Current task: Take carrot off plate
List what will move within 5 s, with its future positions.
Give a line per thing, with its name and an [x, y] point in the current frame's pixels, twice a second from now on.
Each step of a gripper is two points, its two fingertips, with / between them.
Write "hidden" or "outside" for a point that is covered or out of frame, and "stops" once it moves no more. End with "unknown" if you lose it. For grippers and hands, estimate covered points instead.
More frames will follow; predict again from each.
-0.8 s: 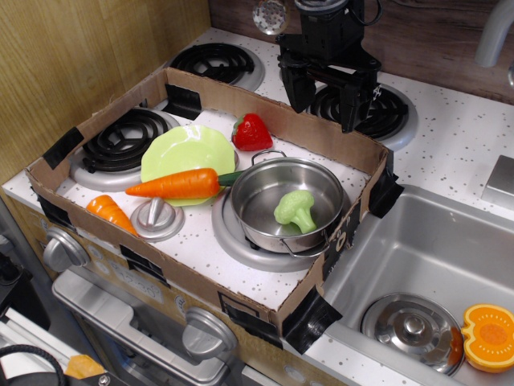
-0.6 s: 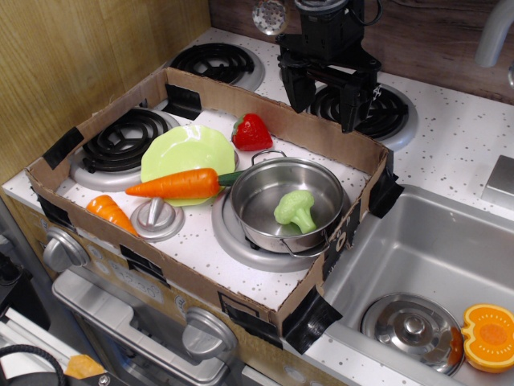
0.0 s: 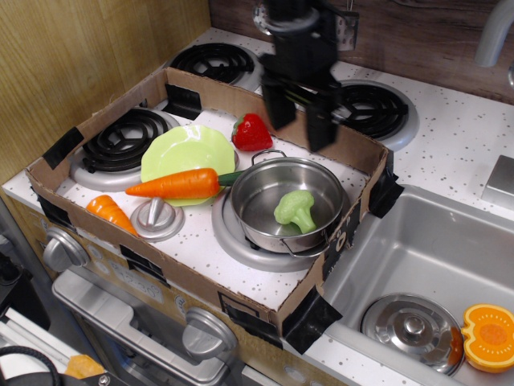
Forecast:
orange toy carrot with green stem: [186, 183] [186, 183] [186, 183] [186, 183] [186, 183] [188, 175] [190, 166] [177, 147] [153, 121] [136, 115] [124, 123]
black robot gripper: [279, 128]/[317, 150] [250, 123]/[277, 152] [233, 140]/[248, 172] [217, 157]/[219, 193] [201, 175]/[190, 213] [199, 165]/[193, 198] [198, 156]/[196, 183] [181, 137]/[187, 160] [153, 112]/[169, 131] [134, 106]/[155, 124] [123, 113]/[142, 132]

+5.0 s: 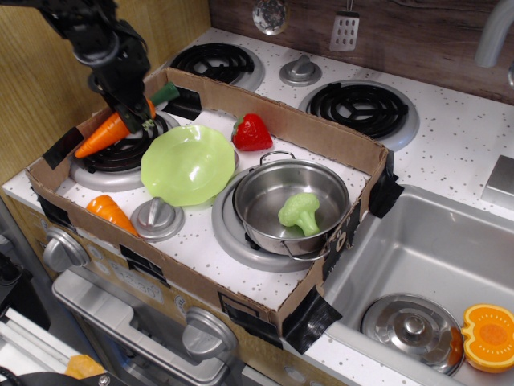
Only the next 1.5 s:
orange toy carrot with green stem: [124, 123] [117, 129] stops
black robot gripper: [123, 113]/[142, 132] [123, 109]/[141, 126] [143, 82]/[161, 100] [195, 66]/[213, 84]

